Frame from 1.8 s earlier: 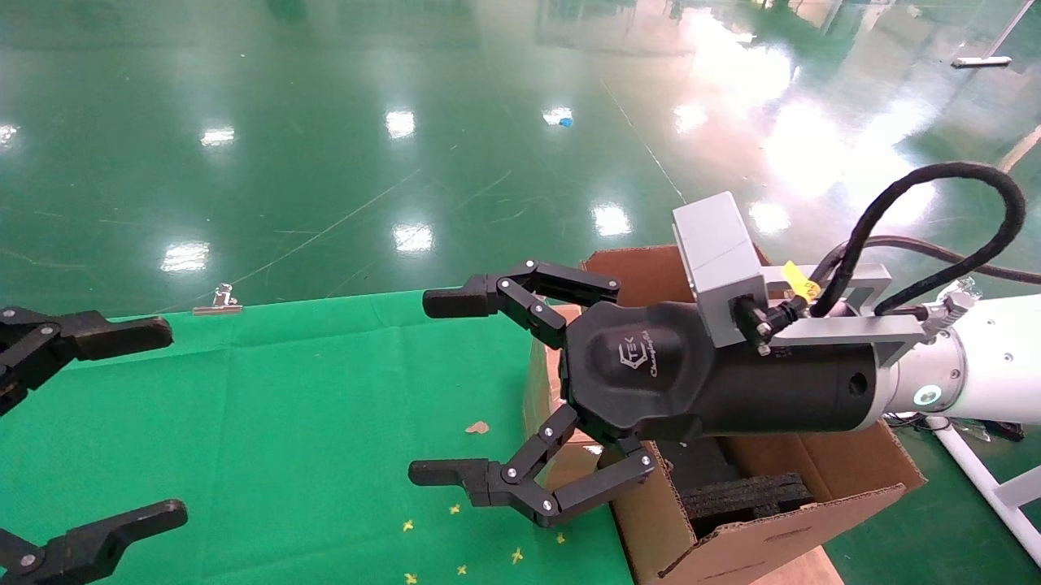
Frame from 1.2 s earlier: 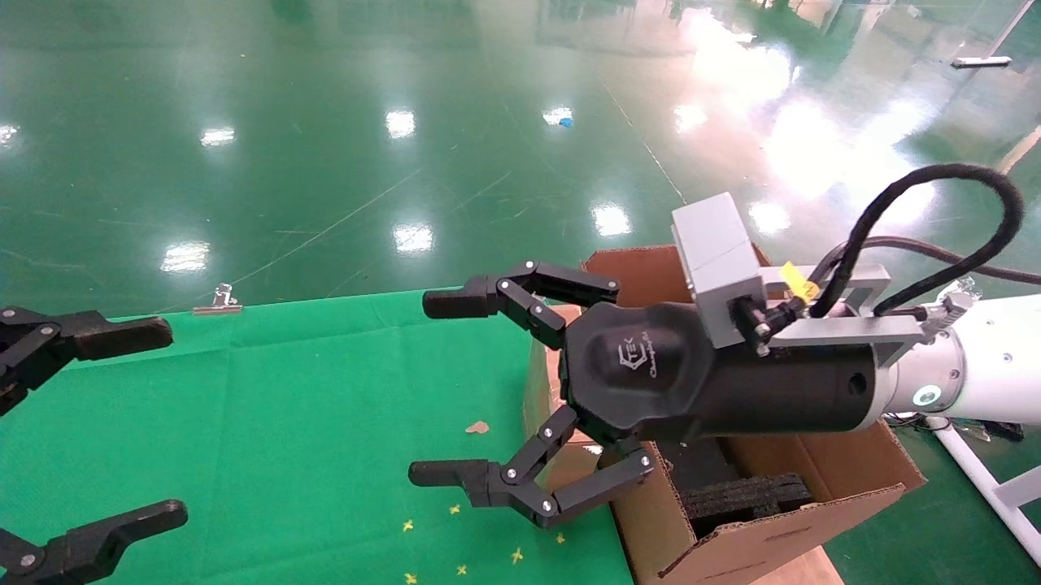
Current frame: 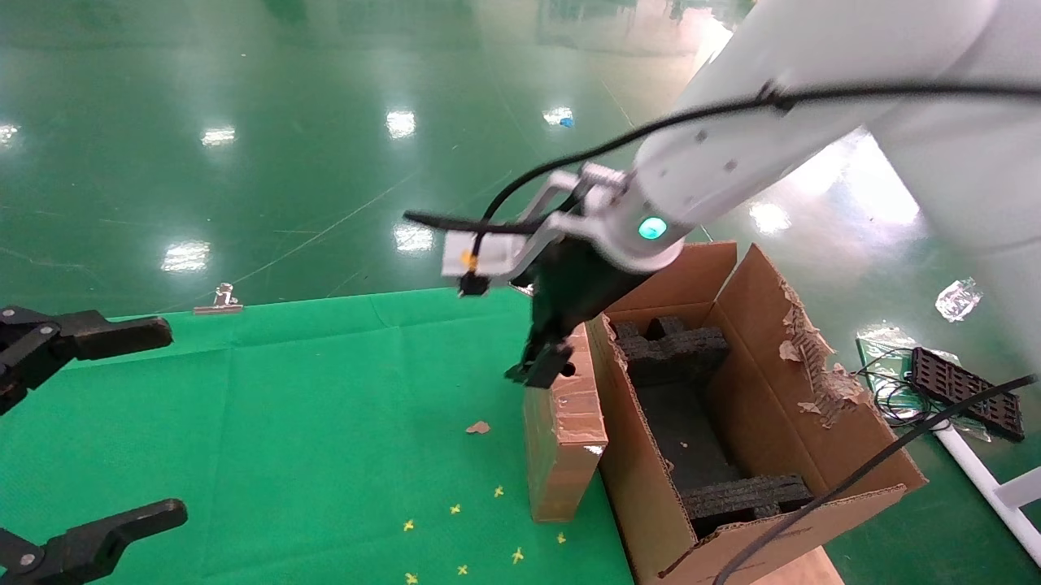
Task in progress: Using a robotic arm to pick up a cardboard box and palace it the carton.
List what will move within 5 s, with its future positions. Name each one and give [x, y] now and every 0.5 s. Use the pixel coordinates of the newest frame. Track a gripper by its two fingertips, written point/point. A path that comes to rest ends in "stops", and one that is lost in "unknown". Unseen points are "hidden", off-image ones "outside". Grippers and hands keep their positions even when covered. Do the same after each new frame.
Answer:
small brown cardboard box: [563, 416] [563, 416] [563, 416] [563, 416] [563, 416] [565, 400] [575, 321] [585, 242] [663, 255] [758, 292] [789, 338]
robot's left gripper: outside/[37, 411] outside/[37, 411] outside/[37, 411] outside/[37, 411] outside/[37, 411] outside/[38, 412] [60, 573]/[53, 420] [83, 527]/[78, 445] [91, 494]/[89, 471] [91, 487]/[90, 478] [90, 502]/[87, 464]
robot's right gripper: [496, 398]/[497, 325] [565, 396]/[570, 327] [575, 402]/[600, 345] [541, 370]/[595, 350] [533, 398]/[588, 379] [535, 409]/[584, 390] [545, 405]/[573, 392] [574, 289]/[587, 281] [724, 215]/[736, 211] [782, 297]/[794, 294] [797, 345]/[808, 342]

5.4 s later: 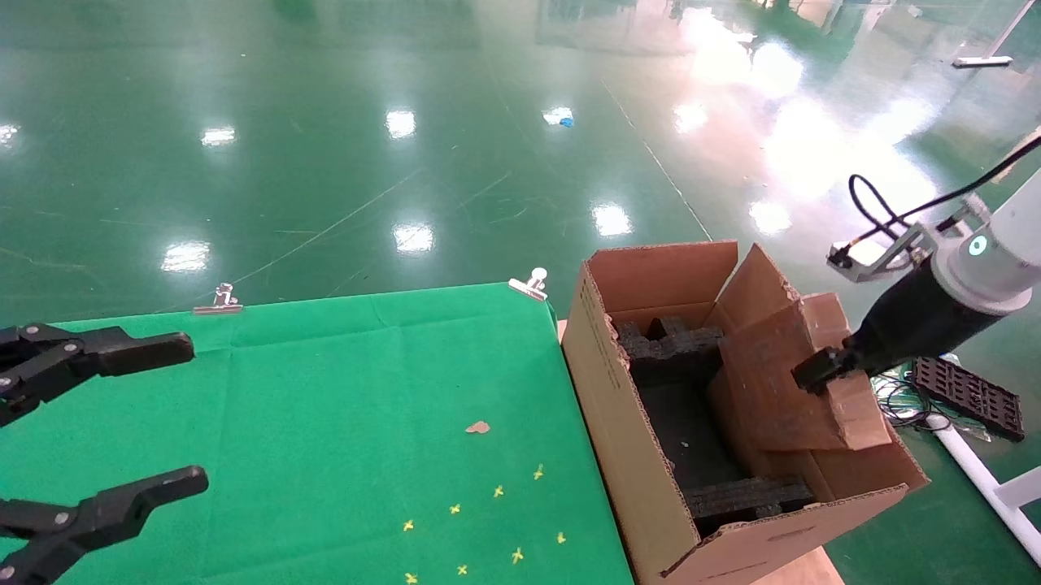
small brown cardboard box: [800, 377] [781, 395] [765, 410] [765, 407] [750, 414] [726, 431] stops
robot's left gripper: [81, 533]/[75, 442] [57, 577]/[50, 419] outside/[38, 411] stops
robot's right gripper: [810, 387]/[821, 385] [794, 408]/[805, 405] [778, 423]/[788, 420] [777, 418]/[786, 415] [778, 415]/[795, 410] [762, 389]/[798, 378] [728, 293]/[776, 276] [671, 261]/[715, 244] [553, 316]/[586, 290] [472, 357]/[497, 312] [434, 400]/[450, 320]

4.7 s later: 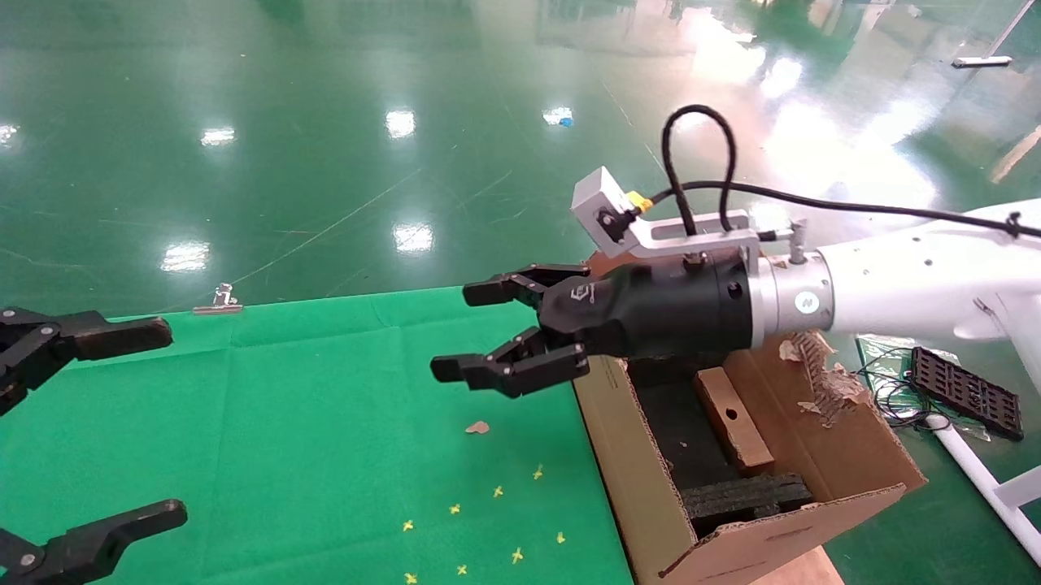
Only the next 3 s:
robot's right gripper: [452, 372]/[474, 315] [431, 427]/[442, 326] [435, 489]/[438, 348] [434, 480]/[439, 344] stops

